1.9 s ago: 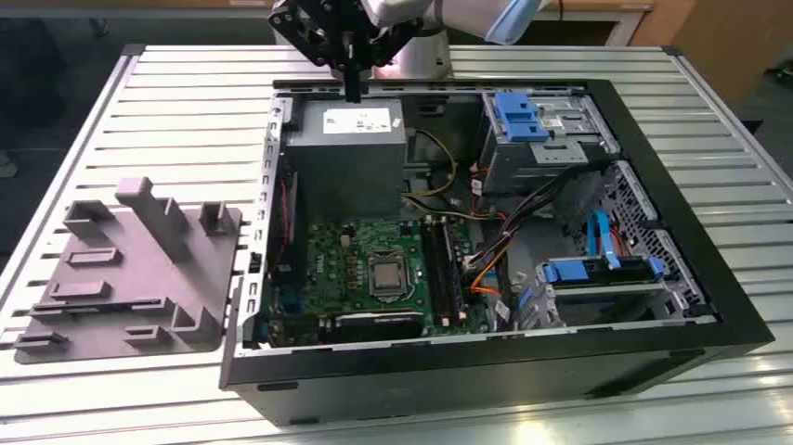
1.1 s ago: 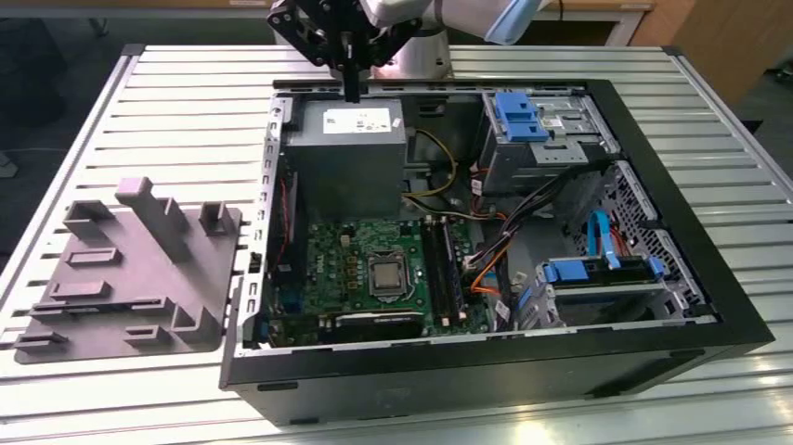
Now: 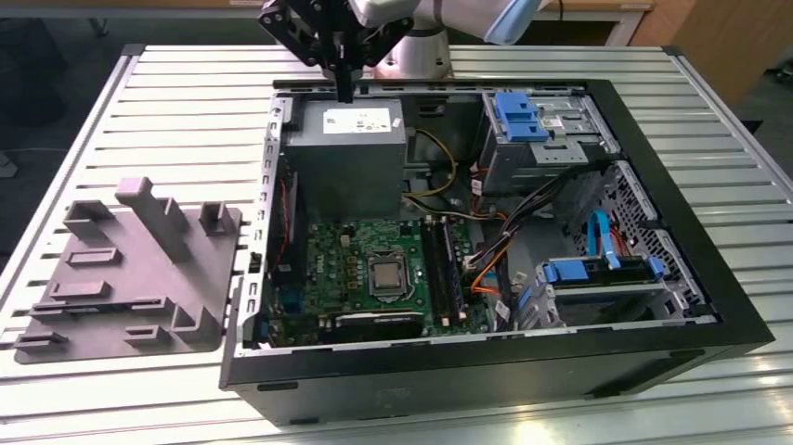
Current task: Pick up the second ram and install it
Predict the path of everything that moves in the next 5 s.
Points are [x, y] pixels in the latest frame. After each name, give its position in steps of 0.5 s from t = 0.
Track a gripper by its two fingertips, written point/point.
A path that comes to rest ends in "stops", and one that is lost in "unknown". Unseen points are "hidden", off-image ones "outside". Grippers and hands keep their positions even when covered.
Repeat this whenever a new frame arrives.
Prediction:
gripper: [348, 101]/[347, 101] [345, 101]/[344, 101] [342, 102]/[341, 102] [338, 102]/[337, 102] [333, 102]/[333, 102] [329, 102]/[328, 102] [324, 102]/[323, 102] [320, 102]/[319, 102] [315, 102]/[314, 102] [310, 102]/[309, 102] [305, 102]/[305, 102]

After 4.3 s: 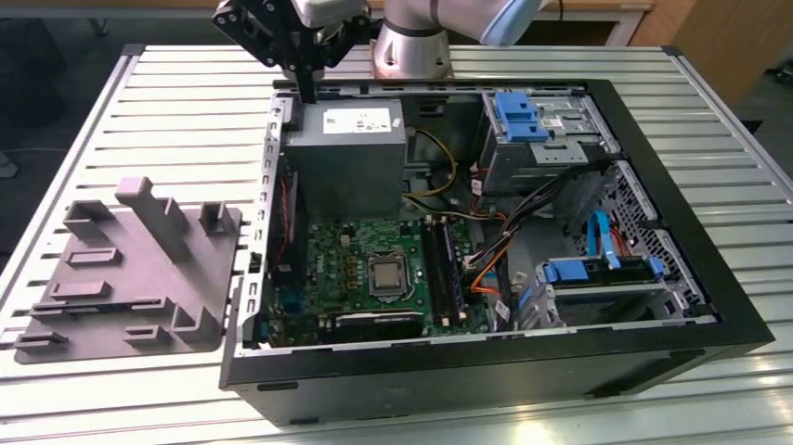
gripper: [312, 102]/[311, 102] [307, 102]/[307, 102] [302, 103]/[302, 103] [298, 103]/[298, 103] [295, 103]/[295, 103] [292, 103]/[292, 103] [289, 103]/[289, 103] [287, 103]/[286, 103] [283, 103]/[283, 103] stops

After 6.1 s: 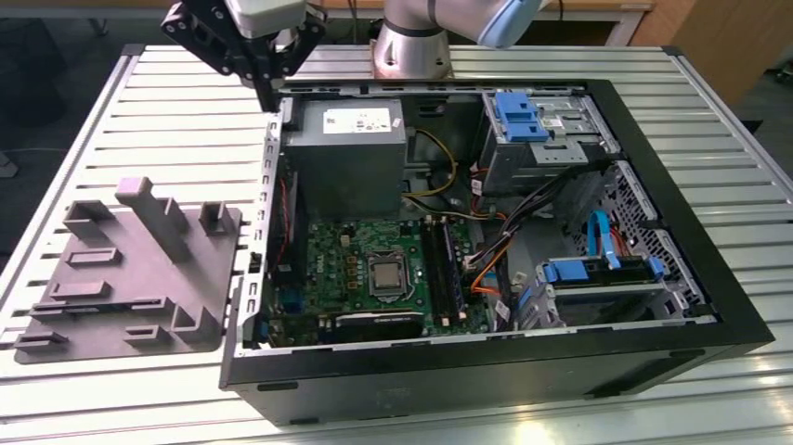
gripper: [274, 111]/[273, 111] [270, 113]/[269, 113] [267, 114]/[266, 114] [264, 115]/[263, 115] [260, 115]/[259, 115] [255, 116]/[254, 116] [250, 117]/[250, 117] [245, 117]/[245, 117] [240, 118]/[240, 118] [236, 119]/[235, 119] [232, 119]/[231, 119]

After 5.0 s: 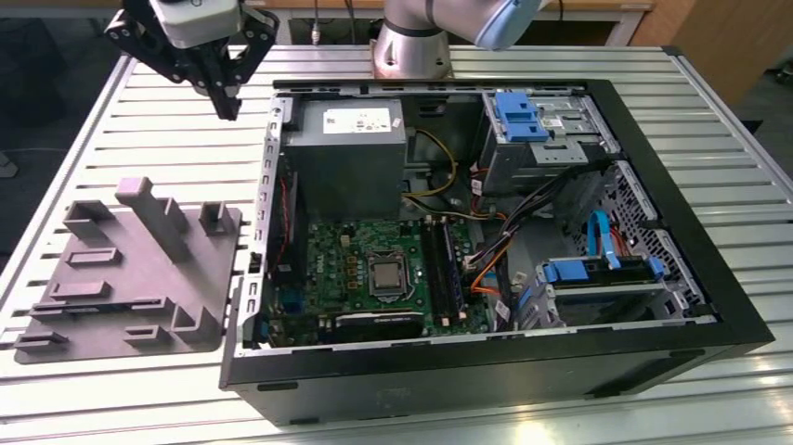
gripper: [232, 119]/[231, 119] [229, 119]/[228, 119] [225, 120]/[225, 120] [222, 120]/[221, 120] [219, 120]/[218, 120] [217, 120]/[216, 120] [213, 121]/[213, 121] [211, 121]/[210, 121] [208, 122]/[207, 122] stops

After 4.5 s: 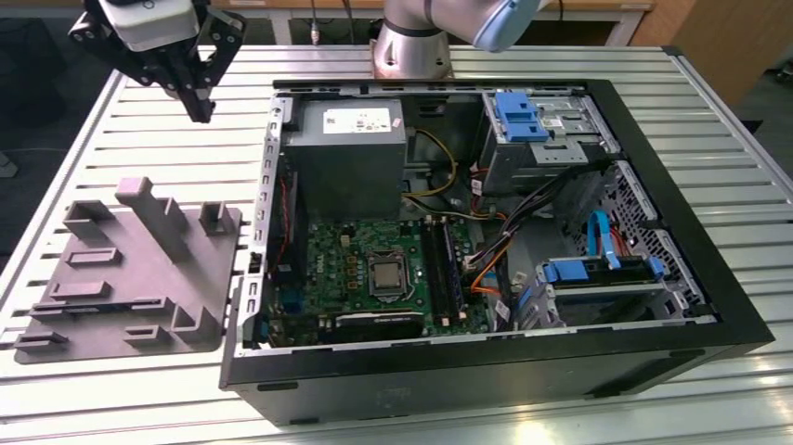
gripper: [205, 122]/[204, 122] [202, 122]/[202, 122] [200, 122]/[199, 122] [197, 123]/[197, 123] [195, 123]/[194, 123] [193, 123]/[192, 123] [190, 123]/[190, 123] [188, 123]/[187, 123] [186, 124]/[185, 124] stops

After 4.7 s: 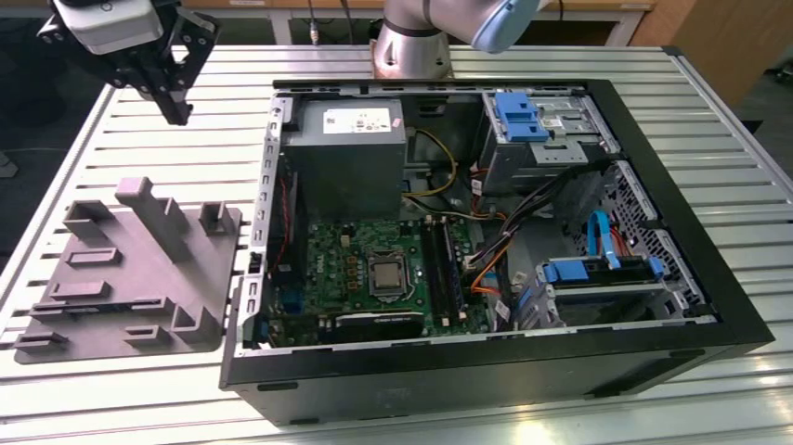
gripper: [182, 124]/[181, 124] [179, 125]/[179, 125] [177, 126]/[176, 126] [175, 126]/[174, 126] [172, 127]/[171, 127] [169, 127]/[169, 127] [167, 127]/[166, 127] [164, 128]/[163, 128] [161, 129]/[160, 129] [158, 131]/[158, 131] [155, 133]/[154, 133]

